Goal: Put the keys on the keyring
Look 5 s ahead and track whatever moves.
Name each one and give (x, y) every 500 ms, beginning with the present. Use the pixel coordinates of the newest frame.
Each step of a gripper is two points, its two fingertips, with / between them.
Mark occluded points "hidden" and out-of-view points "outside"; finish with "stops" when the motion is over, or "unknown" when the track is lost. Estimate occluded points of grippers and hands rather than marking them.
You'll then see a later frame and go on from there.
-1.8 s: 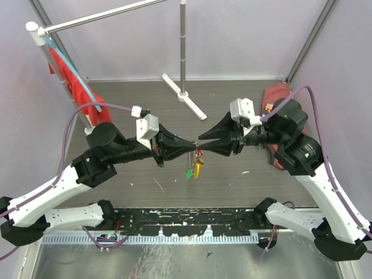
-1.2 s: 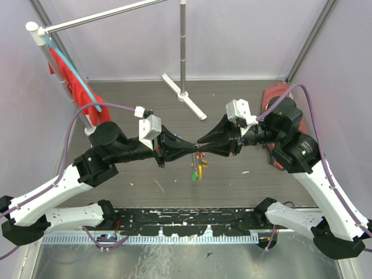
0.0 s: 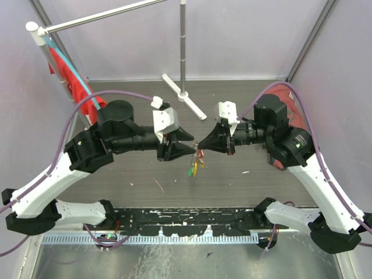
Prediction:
robot's left gripper: (194, 140)/(196, 150) (192, 142)/(195, 156) (198, 146)/(198, 152) (198, 149)/(198, 149) (193, 151)/(193, 151) (194, 147)/(194, 147) (195, 146)/(195, 146) (195, 145)/(195, 148) (189, 136)/(192, 150) (191, 138)/(194, 152) (194, 142)/(195, 151)

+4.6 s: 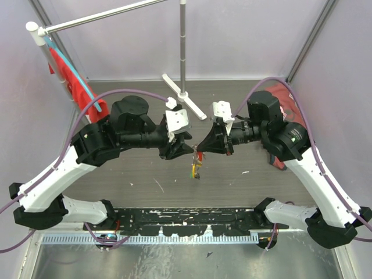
keyring with colored tagged keys: (196, 162) (197, 162) (195, 164) (197, 161) (191, 160) (191, 158) (190, 156) stops
robot's left gripper: (192, 139)/(194, 150) (196, 145)/(197, 151) (196, 146)/(197, 149) (197, 148)/(197, 148) (191, 146)/(191, 146) (189, 141)/(189, 141) stops
robot's right gripper: (197, 148)/(197, 148) (197, 149)/(197, 149) (197, 149)/(197, 149) (197, 149)/(197, 148) (201, 142)/(202, 133) (194, 142)/(195, 133) (194, 142)/(194, 137) (193, 140)/(193, 139) stops

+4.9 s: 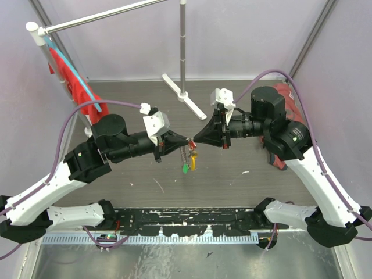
keyring with colored tagged keys: (189, 155) (188, 157) (187, 158) (187, 158) (187, 158) (191, 161) (195, 162) (195, 162) stops
robot's left gripper: (189, 141)/(189, 141) (188, 142)/(188, 142) (188, 142)/(188, 142) (188, 143)/(188, 143) (188, 143)/(188, 143) (191, 144)/(191, 144) (196, 148)/(196, 148) (196, 148)/(196, 148) (194, 139)/(196, 148) (187, 129)/(193, 147) (195, 143)/(197, 148)
robot's right gripper: (194, 138)/(194, 138) (193, 141)/(193, 141) (192, 142)/(192, 141) (192, 144)/(192, 140) (202, 146)/(203, 134) (199, 147)/(198, 136) (198, 151)/(197, 143) (196, 149)/(196, 147) (197, 147)/(197, 147) stops

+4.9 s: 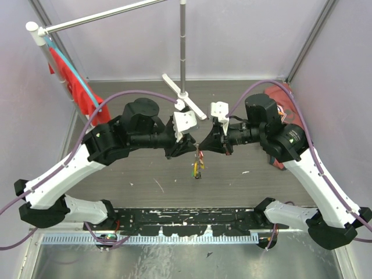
keyring with colored tagged keys: (198, 161) (198, 161) (197, 163) (193, 160) (190, 157) (186, 151) (176, 140) (177, 137) stops
robot's left gripper: (196, 143)/(197, 148) (199, 148)/(199, 149) (198, 148)/(198, 148) (190, 147)/(190, 147) (189, 143)/(189, 143) (187, 134)/(187, 134) (173, 122)/(173, 122) (171, 117)/(171, 117) (173, 116)/(173, 116) stops
robot's right gripper: (199, 147)/(199, 147) (199, 148)/(199, 148) (200, 149)/(200, 149) (202, 143)/(203, 138) (196, 142)/(197, 132) (193, 127)/(196, 120) (186, 119)/(189, 113) (182, 112)/(183, 107) (179, 117)/(180, 113) (180, 118)/(180, 116) (180, 117)/(180, 117)

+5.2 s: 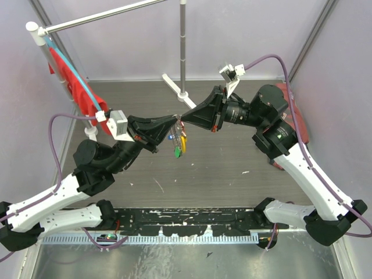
keyring with colored tagged keys: (178, 136) (179, 137) (179, 138) (179, 138) (179, 139) (179, 138) (180, 139) (179, 139) (179, 140) (183, 143) (189, 150)
robot's left gripper: (175, 117)/(175, 117) (176, 117)/(176, 117) (177, 118)/(177, 118) (177, 119)/(177, 119) (177, 119)/(177, 119) (177, 120)/(177, 120) (178, 120)/(178, 120) (178, 121)/(178, 121) (177, 119)/(177, 119) (181, 121)/(181, 121) (191, 128)/(191, 128)
robot's right gripper: (181, 117)/(181, 117) (183, 117)/(183, 117) (183, 118)/(183, 118) (183, 120)/(183, 120) (182, 123)/(182, 123) (183, 120)/(183, 120) (184, 120)/(184, 120) (183, 123)/(183, 123) (185, 124)/(187, 119) (194, 130)/(195, 119) (192, 133)/(192, 125)

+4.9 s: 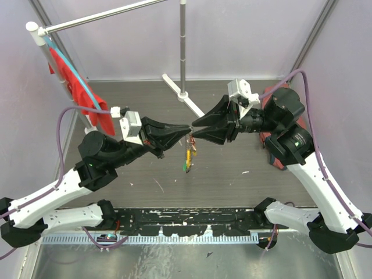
keyring with colored tagged keys: (189, 150) (189, 150) (192, 149) (193, 151) (197, 154) (195, 165) (195, 168) (194, 168) (194, 170) (192, 170) (192, 173)
robot's left gripper: (190, 127)/(190, 127) (191, 127)/(191, 127) (192, 127)/(192, 127) (185, 116)/(191, 131) (184, 128)/(189, 140) (190, 144)/(192, 153) (194, 150)/(195, 159) (195, 154)/(195, 159) (195, 153)/(195, 160) (195, 156)/(195, 157) (194, 155)/(194, 155)
robot's right gripper: (192, 133)/(192, 124) (192, 136)/(191, 128) (192, 133)/(192, 132) (193, 132)/(193, 132) (198, 139)/(198, 139) (197, 154)/(197, 154) (196, 156)/(196, 156) stops

